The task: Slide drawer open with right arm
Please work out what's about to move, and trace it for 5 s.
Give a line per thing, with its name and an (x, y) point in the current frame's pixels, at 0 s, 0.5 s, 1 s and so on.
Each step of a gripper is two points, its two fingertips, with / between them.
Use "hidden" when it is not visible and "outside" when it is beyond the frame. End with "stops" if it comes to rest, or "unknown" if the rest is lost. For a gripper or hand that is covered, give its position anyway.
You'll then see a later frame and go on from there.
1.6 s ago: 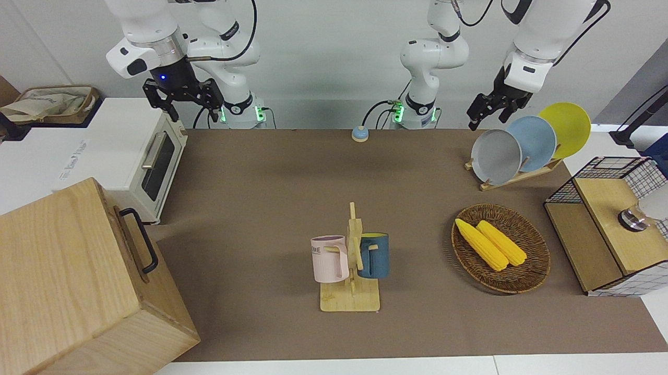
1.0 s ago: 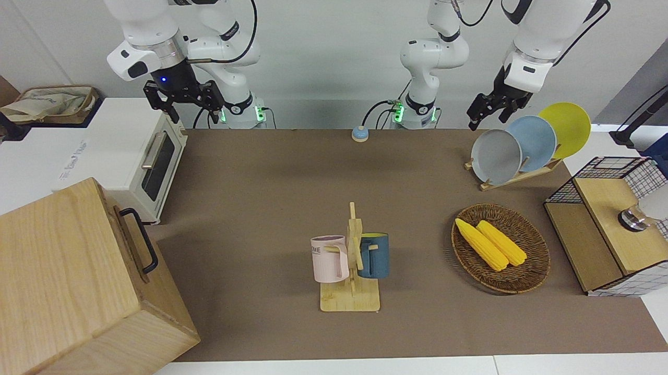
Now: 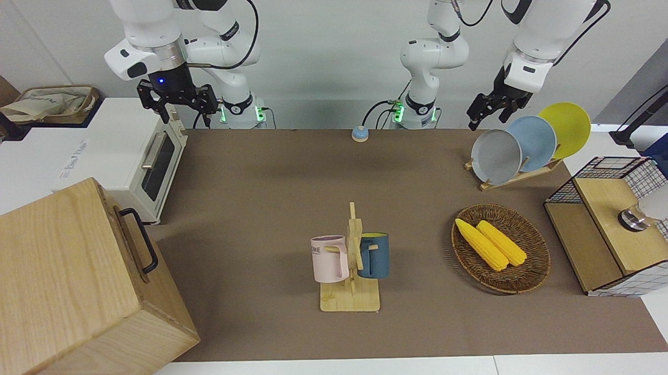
robot's right gripper: (174, 122)/(212, 123) (170, 118)/(211, 124) (169, 124)/(209, 135) (160, 124)/(198, 141) (151, 138)/(186, 157) (152, 167)/(181, 184) (151, 195)/(173, 208) (138, 214)/(158, 227) (139, 224)/(156, 237) (132, 226)/(149, 242) (132, 234)/(143, 243)

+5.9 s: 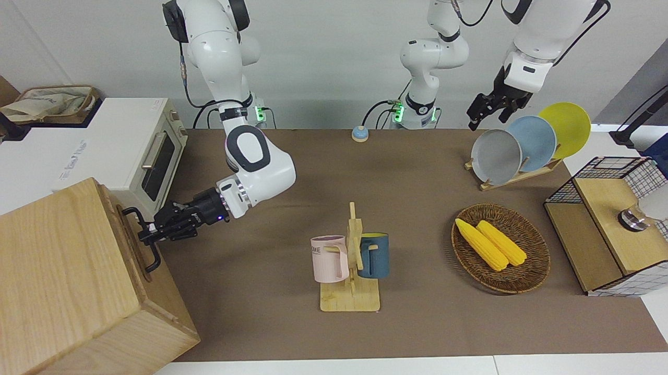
wooden drawer with black handle: (81, 280) (107, 267) (146, 247) (169, 235) (187, 226) stops
small green packet: hidden (128, 243) (169, 222) (193, 210) (212, 201) stops
robot's right gripper: (144, 236)/(148, 239) (181, 217)/(184, 221) (216, 199)/(218, 203) (238, 188)/(240, 192) (251, 181)/(253, 185) (252, 181)/(254, 185) (257, 168)/(264, 188) (261, 165)/(270, 187) (268, 159)/(286, 179) (254, 151)/(285, 167) (226, 130)/(264, 143)

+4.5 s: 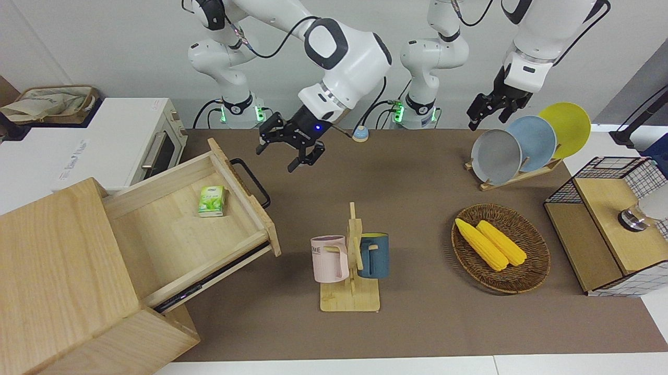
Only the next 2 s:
robot's right gripper: (252, 149)/(283, 165) (224, 130)/(262, 141) (189, 123)/(228, 130) (172, 131)/(210, 135) (156, 132)/(195, 136)

